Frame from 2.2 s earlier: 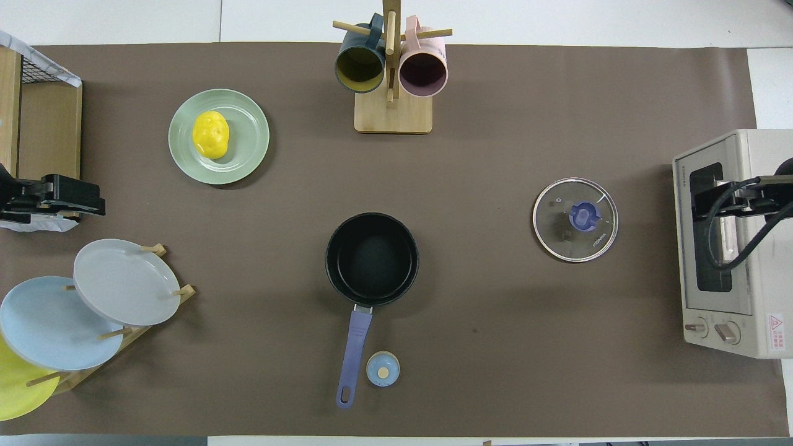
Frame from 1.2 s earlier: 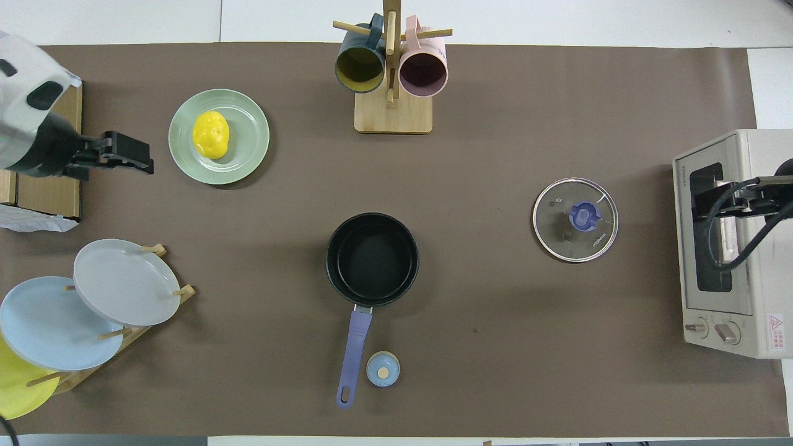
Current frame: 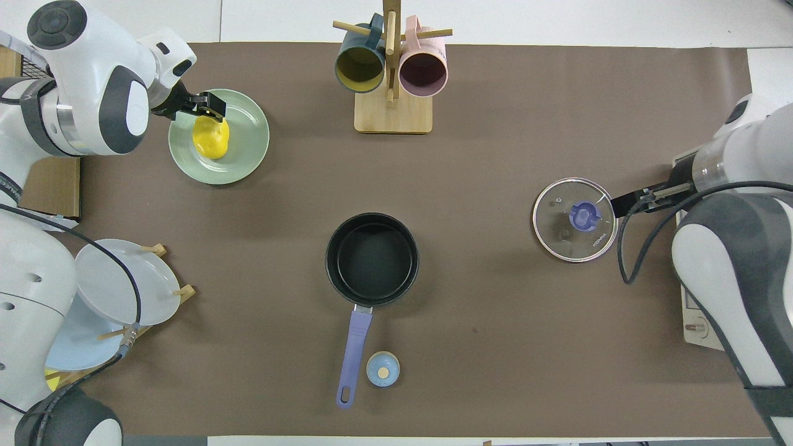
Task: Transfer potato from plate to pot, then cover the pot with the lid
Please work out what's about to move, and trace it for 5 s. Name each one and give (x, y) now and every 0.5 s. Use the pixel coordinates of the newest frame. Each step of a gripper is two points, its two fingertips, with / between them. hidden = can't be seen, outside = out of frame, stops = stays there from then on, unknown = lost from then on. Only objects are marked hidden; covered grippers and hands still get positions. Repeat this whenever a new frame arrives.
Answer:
yellow potato: (211, 134) (211, 133) (211, 132) (259, 164) (349, 234) (379, 272) stops
glass lid with blue knob: (575, 219) (575, 219) (575, 219) (575, 219) (575, 219) (575, 219) (575, 216) (564, 209) (534, 209) (513, 214) (492, 218)
robot's left gripper: (219, 118)/(176, 116) (223, 126)/(181, 124) (218, 127)/(190, 126) (240, 123)/(205, 128) (384, 230)/(350, 232) (389, 256)/(358, 257) (391, 267)/(362, 266) (394, 267)/(365, 266) (396, 268)/(358, 265) (378, 242)/(330, 242) (213, 185)/(150, 189)
robot's right gripper: (655, 191)/(604, 206) (609, 202)/(567, 219) (602, 209)/(561, 224) (600, 210)/(560, 224) (597, 212)/(562, 224) (593, 214)/(565, 224) (597, 207)/(567, 217) (586, 197)/(553, 209) (555, 199)/(521, 212) (546, 201)/(511, 213) (534, 201)/(499, 215)

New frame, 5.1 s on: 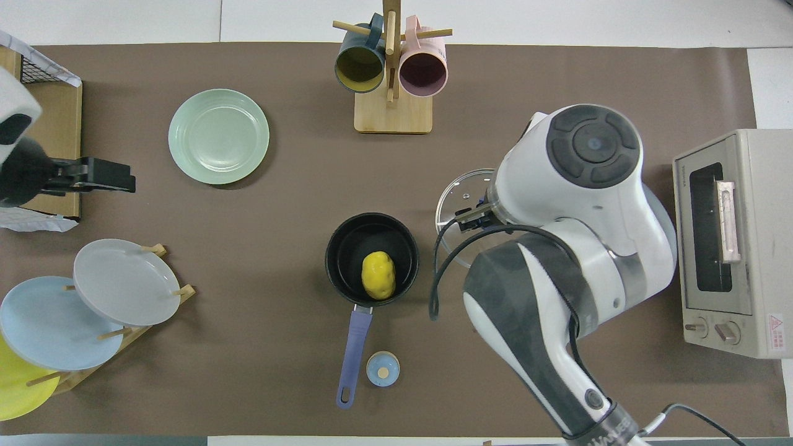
glass lid with blue knob: (486, 219) hidden hidden (372, 257) stops
robot's left gripper: (143, 183)/(77, 187) (91, 198)/(25, 202) (90, 204)/(24, 208) (81, 202)/(13, 204) (77, 201)/(9, 204) (82, 201)/(15, 204) (94, 201)/(27, 203) stops
robot's right gripper: (512, 210)/(477, 222) (417, 242)/(381, 251) (391, 248)/(357, 257) (382, 254)/(349, 265) (384, 253)/(351, 263) (387, 256)/(354, 264) (387, 256)/(354, 264) (405, 233)/(356, 242) (497, 177)/(437, 182) (676, 175)/(604, 179) (715, 208)/(647, 211)

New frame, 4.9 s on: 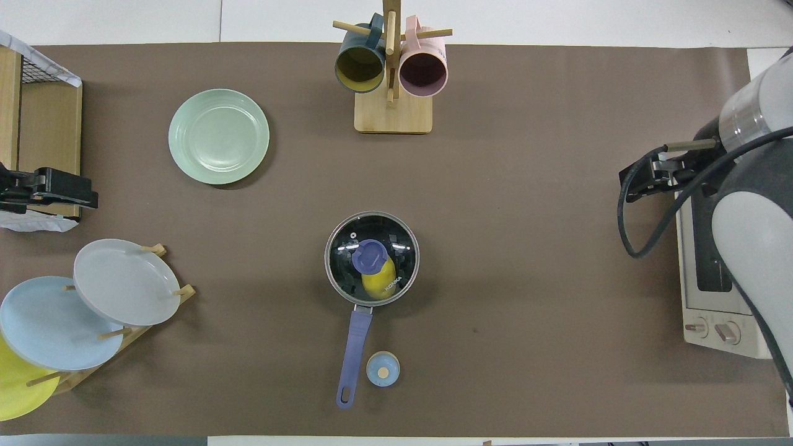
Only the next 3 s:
robot's right gripper: (712, 204)/(643, 207) (722, 209)/(655, 211) (724, 207)/(658, 209) (734, 200)/(667, 200) (748, 199)/(680, 197) stops

